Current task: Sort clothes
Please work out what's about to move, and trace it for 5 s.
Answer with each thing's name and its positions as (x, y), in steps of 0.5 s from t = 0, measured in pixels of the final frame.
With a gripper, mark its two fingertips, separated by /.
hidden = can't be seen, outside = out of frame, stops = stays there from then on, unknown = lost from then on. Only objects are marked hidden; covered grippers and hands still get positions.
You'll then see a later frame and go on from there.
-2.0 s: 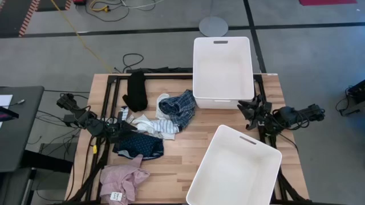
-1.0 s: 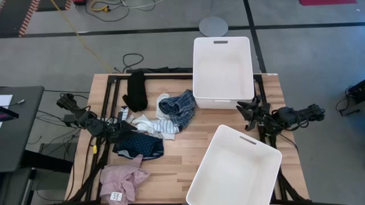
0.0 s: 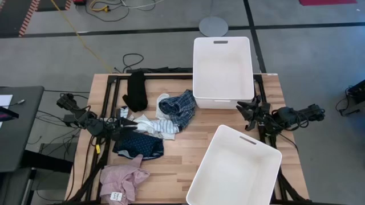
robot's left gripper: (137, 124)/(138, 127) (137, 124)/(138, 128) (137, 124)/(137, 128) (136, 128)/(136, 132) (123, 147)/(122, 151) (114, 135)/(111, 141) (110, 135)/(106, 140) (109, 134)/(106, 139) (114, 131)/(112, 136) (122, 129)/(120, 134) (127, 129)/(125, 134)
robot's right gripper: (237, 106)/(238, 102) (237, 106)/(238, 102) (237, 106)/(238, 102) (237, 106)/(238, 102) (237, 105)/(238, 101) (241, 102)/(242, 98) (250, 102)/(249, 98) (253, 99)/(253, 93) (227, 109)/(228, 95) (197, 121)/(198, 106) (181, 117)/(183, 104)

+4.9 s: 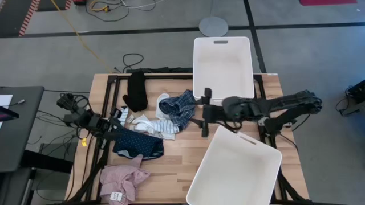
blue plaid shorts: (179, 109) (179, 109) (179, 109) (180, 108) (180, 107) (179, 106) (178, 106) (175, 109) (173, 98) (171, 88) (177, 75)
robot's right gripper: (184, 118)/(185, 104) (175, 117)/(175, 104) (175, 115)/(176, 104) (181, 118)/(182, 104) (181, 121)/(182, 108) (179, 118)/(181, 112) (181, 116)/(181, 116) (175, 114)/(175, 114) (173, 106)/(173, 105) (171, 91)/(172, 90) (183, 76)/(184, 75)

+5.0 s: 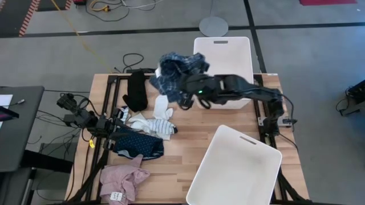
blue plaid shorts: (177, 75) (209, 58) (222, 56) (222, 62) (222, 69) (222, 75) (223, 101) (224, 127) (225, 154) (221, 160) (216, 166)
robot's left gripper: (132, 129)/(131, 134) (132, 129)/(131, 134) (132, 129)/(131, 134) (133, 130)/(131, 134) (133, 128)/(132, 133) (133, 128)/(132, 133) (133, 127)/(132, 132) (134, 126)/(133, 130) (134, 122)/(134, 126) stops
robot's right gripper: (183, 76)/(184, 75) (213, 61)/(213, 60) (225, 59)/(226, 59) (237, 60)/(238, 59) (242, 70)/(243, 70) (231, 74)/(231, 73) (232, 92)/(232, 91) (239, 124)/(239, 124) (231, 152)/(230, 151) (228, 160)/(227, 159) (220, 162)/(220, 160)

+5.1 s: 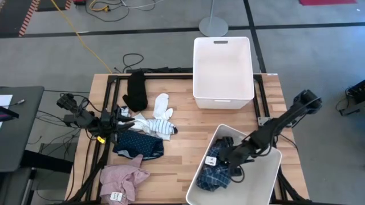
robot's right gripper: (219, 161)/(219, 159) (217, 161)/(216, 157) (219, 161)/(218, 154) (226, 156)/(224, 148) (231, 140)/(229, 132) (230, 131)/(230, 123) (233, 126)/(234, 119) (233, 130)/(234, 123) (228, 129)/(228, 128) (221, 123)/(221, 123) (217, 125)/(217, 123)

